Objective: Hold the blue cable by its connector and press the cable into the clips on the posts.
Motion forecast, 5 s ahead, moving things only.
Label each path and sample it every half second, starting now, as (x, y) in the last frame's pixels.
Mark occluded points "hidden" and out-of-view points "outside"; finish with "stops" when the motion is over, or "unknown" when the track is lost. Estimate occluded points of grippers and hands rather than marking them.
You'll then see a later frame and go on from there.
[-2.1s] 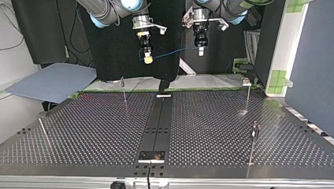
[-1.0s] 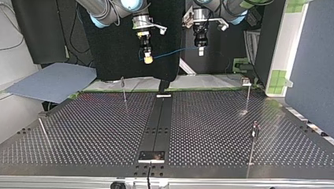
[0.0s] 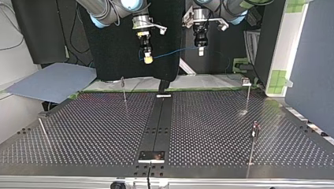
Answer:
blue cable: (201, 50) (201, 50) (201, 50) (201, 50) (201, 50) (201, 50) (201, 50) (201, 49) (202, 45) (202, 44) (204, 46)
robot's left gripper: (201, 54) (201, 54) (201, 54) (201, 54) (201, 54) (201, 54) (201, 54) (201, 54) (201, 47) (201, 47) (205, 49)
robot's right gripper: (149, 60) (149, 60) (149, 60) (149, 60) (149, 60) (149, 60) (149, 60) (149, 60) (156, 59) (157, 54) (153, 56)

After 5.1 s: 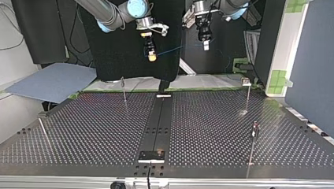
blue cable: (205, 46) (207, 52) (209, 58) (211, 64) (214, 70) (218, 77) (222, 86) (227, 94) (231, 99) (235, 104) (240, 111)
robot's left gripper: (206, 49) (208, 56) (211, 64) (219, 69) (226, 74) (235, 85) (244, 92) (260, 104) (268, 112) (275, 116) (286, 124)
robot's right gripper: (153, 57) (157, 67) (155, 78) (150, 85) (149, 88) (151, 89) (153, 96) (162, 101) (164, 106) (164, 108) (168, 112)

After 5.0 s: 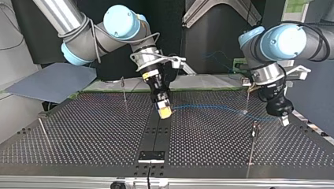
blue cable: (240, 111) (241, 116) (240, 117) (237, 119) (234, 127) (233, 127) (233, 127) (233, 128) (235, 129) stops
robot's left gripper: (286, 124) (290, 131) (285, 138) (285, 146) (285, 153) (287, 153) (286, 152) (279, 146) (281, 134) (268, 118) (273, 117)
robot's right gripper: (168, 112) (167, 114) (162, 116) (157, 118) (148, 126) (149, 132) (151, 139) stops

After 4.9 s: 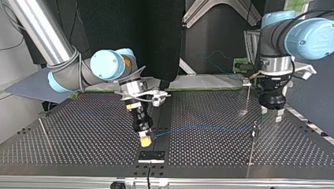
robot's left gripper: (272, 116) (263, 117) (257, 115) (256, 115) (256, 114) (257, 113) (262, 117) (242, 122) (236, 129) (229, 139) (230, 140)

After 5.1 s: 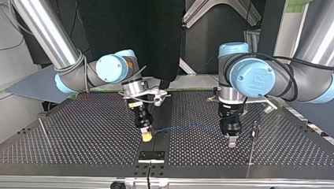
blue cable: (236, 128) (236, 129) (235, 126) (233, 119) (230, 112) (225, 108) (222, 105) (219, 102) (216, 101) (214, 100) (212, 97)
robot's left gripper: (230, 141) (228, 142) (225, 134) (215, 123) (206, 109) (197, 98) (193, 92) (183, 79) (171, 77) (163, 78) (156, 75)
robot's right gripper: (150, 134) (149, 135) (147, 130) (147, 116) (146, 107) (142, 99) (141, 87) (139, 72) (132, 63) (123, 67) (111, 68)

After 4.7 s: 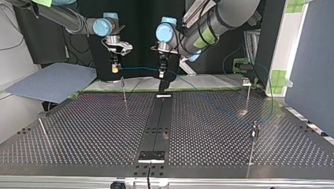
blue cable: (213, 99) (211, 96) (211, 84) (210, 84) (208, 85) (206, 86) (205, 86) (204, 88) (203, 94) (202, 99) (201, 101)
robot's left gripper: (162, 76) (153, 72) (150, 67) (149, 67) (147, 72) (147, 76) (146, 79) (146, 84) (148, 86) (146, 94) (146, 96)
robot's right gripper: (118, 69) (108, 67) (103, 71) (102, 71) (96, 74) (91, 79) (90, 81) (89, 84) (88, 87) (86, 89) (89, 90)

